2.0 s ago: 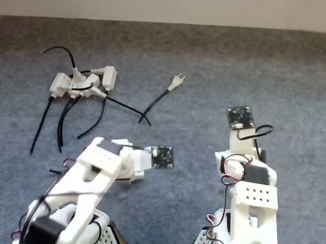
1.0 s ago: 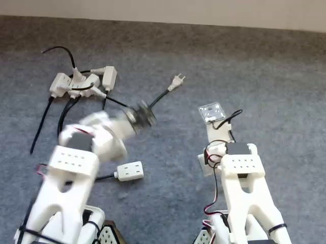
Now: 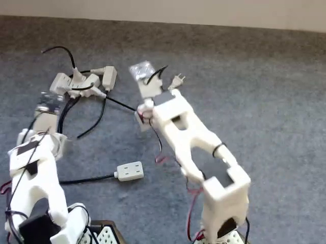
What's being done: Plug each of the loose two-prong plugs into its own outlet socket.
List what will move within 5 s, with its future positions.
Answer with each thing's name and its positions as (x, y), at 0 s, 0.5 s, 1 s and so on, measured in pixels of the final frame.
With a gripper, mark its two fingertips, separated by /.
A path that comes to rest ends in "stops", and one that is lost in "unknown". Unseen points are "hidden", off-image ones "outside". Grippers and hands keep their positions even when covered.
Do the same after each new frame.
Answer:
white two-prong plug with black cord: (166, 93) (166, 93) hidden hidden (153, 98) (154, 102) (158, 111) (161, 120) (162, 121) hidden hidden
left gripper: (45, 145)/(65, 150) (39, 145)/(61, 151) (39, 146)/(62, 151) (38, 146)/(61, 151) (38, 146)/(61, 151) (38, 147)/(62, 151) (39, 149)/(63, 151) (40, 150)/(64, 151) stops
right gripper: (152, 115)/(163, 111) (148, 103)/(161, 101) (157, 100)/(167, 98) (166, 105)/(176, 101) (166, 109)/(176, 104) (161, 110)/(171, 105) (170, 112)/(180, 106) (179, 113)/(189, 108) (182, 134)/(193, 127) (173, 132)/(184, 126) (155, 114)/(167, 108)

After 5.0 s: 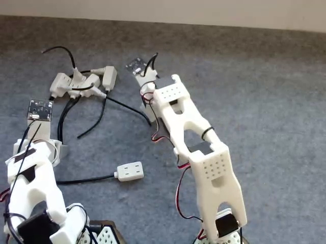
white two-prong plug with black cord: hidden (162, 121) (163, 120) (163, 124) (172, 128) (169, 151) hidden hidden hidden hidden (162, 159)
left gripper: (41, 151)/(67, 152) (41, 151)/(67, 152) (42, 144)/(64, 149) (59, 98)/(95, 101) (52, 98)/(95, 101) (67, 115)/(108, 121) (82, 129)/(122, 142) (88, 134)/(128, 149) (86, 134)/(125, 148) (91, 135)/(130, 149) (46, 127)/(88, 125)
right gripper: (155, 114)/(167, 108) (157, 114)/(166, 109) (157, 114)/(165, 109) (145, 110)/(154, 104) (150, 114)/(160, 106) (152, 142)/(160, 135) (142, 158)/(150, 151) (137, 163)/(144, 156) (131, 164)/(139, 157) (130, 151)/(138, 143) (141, 151)/(148, 143)

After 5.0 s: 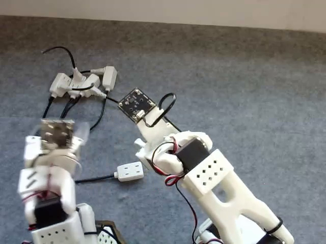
white two-prong plug with black cord: (162, 159) hidden (155, 156) (155, 165) (154, 169) (149, 174) (151, 173) (152, 171) (151, 170) (149, 171) (150, 173)
white outlet socket with black cord: (117, 174) (117, 174) (117, 174) (117, 174) (117, 174) (116, 175) (117, 178) (120, 179) (120, 179) (122, 181) (124, 183)
left gripper: (46, 127)/(88, 125) (25, 116)/(61, 112) (0, 118)/(21, 113) (0, 119)/(17, 114) (0, 119)/(15, 114) (0, 119)/(15, 114) (0, 119)/(15, 114) (0, 119)/(15, 114) (0, 119)/(15, 114) (0, 123)/(10, 118) (7, 124)/(24, 120)
right gripper: (141, 151)/(148, 143) (141, 157)/(148, 150) (134, 150)/(141, 144) (132, 161)/(139, 154) (132, 169)/(138, 163) (127, 176)/(133, 169) (129, 174)/(135, 168) (132, 174)/(138, 167) (131, 175)/(137, 168) (131, 178)/(139, 170) (136, 157)/(189, 119)

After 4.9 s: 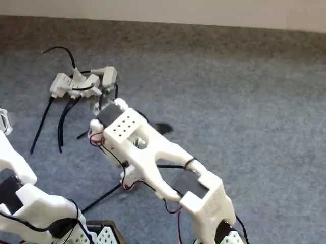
white two-prong plug with black cord: (147, 167) (162, 198) (162, 198) (162, 198) (152, 182) (136, 143) (132, 115) stops
white outlet socket with black cord: (123, 182) (128, 187) (128, 187) (127, 186) (118, 169) (102, 132) (98, 104) stops
left gripper: (0, 125)/(12, 119) (35, 122)/(71, 124) (91, 149)/(114, 169) (127, 168)/(140, 194) (121, 156)/(132, 175) (106, 119)/(116, 135) (99, 89)/(109, 103) (92, 84)/(106, 99) (84, 79)/(102, 94) (80, 94)/(100, 105) (77, 121)/(98, 125)
right gripper: (121, 167)/(171, 128) (196, 116)/(262, 83) (210, 153)/(270, 135) (219, 176)/(275, 167) (219, 178)/(274, 169) (219, 178)/(274, 170) (219, 178)/(271, 170) (219, 177)/(257, 170) (219, 175)/(243, 170) (220, 170)/(236, 166) (222, 164)/(233, 161)

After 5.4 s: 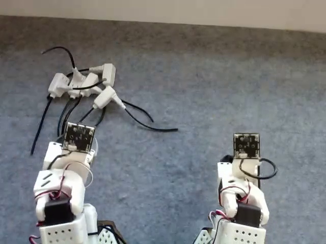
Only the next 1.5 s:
left gripper: (74, 142)/(96, 141) (80, 147)/(104, 150) (85, 151)/(111, 158) (91, 156)/(118, 167)
right gripper: (224, 159)/(230, 157) (220, 159)/(227, 157) (216, 160)/(223, 158) (212, 161)/(219, 158)

